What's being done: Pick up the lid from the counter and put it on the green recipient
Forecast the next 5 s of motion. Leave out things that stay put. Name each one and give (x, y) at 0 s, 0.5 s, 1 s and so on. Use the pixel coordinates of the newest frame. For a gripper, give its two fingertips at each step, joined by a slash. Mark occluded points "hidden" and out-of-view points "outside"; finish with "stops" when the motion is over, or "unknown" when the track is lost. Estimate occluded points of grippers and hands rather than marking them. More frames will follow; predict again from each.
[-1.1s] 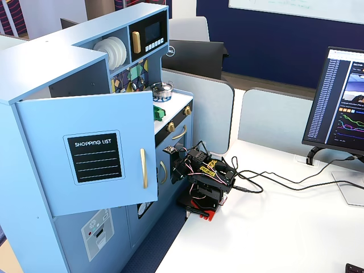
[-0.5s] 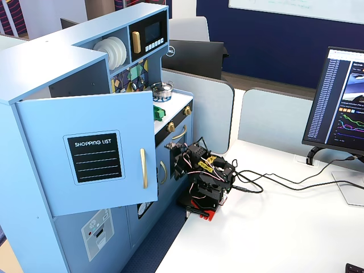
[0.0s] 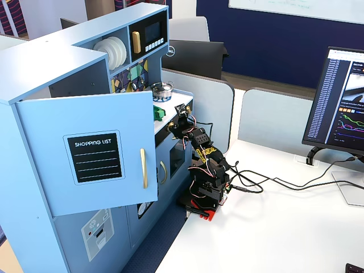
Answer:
green lid: (148, 110) (148, 110) (148, 110) (148, 109) (147, 107) (145, 102) (142, 96) (139, 93) hidden hidden hidden
black robot gripper: (168, 130)/(170, 127) (160, 119)/(164, 118) (155, 121)/(167, 115) (153, 117)/(161, 112) (152, 113)/(157, 109) (152, 108)/(157, 104) (149, 101)/(154, 97) (143, 100)/(147, 96) (137, 107)/(141, 103) (132, 110)/(137, 106) (130, 110)/(136, 105)

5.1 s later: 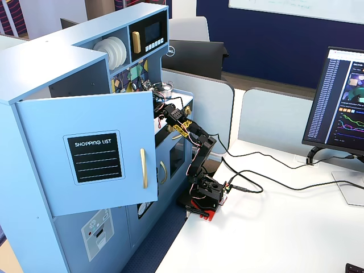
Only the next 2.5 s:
black robot gripper: (130, 110)/(136, 105) (130, 110)/(139, 103) (138, 105)/(147, 99) (155, 119)/(161, 114) (166, 154)/(170, 151) (172, 185)/(173, 184)

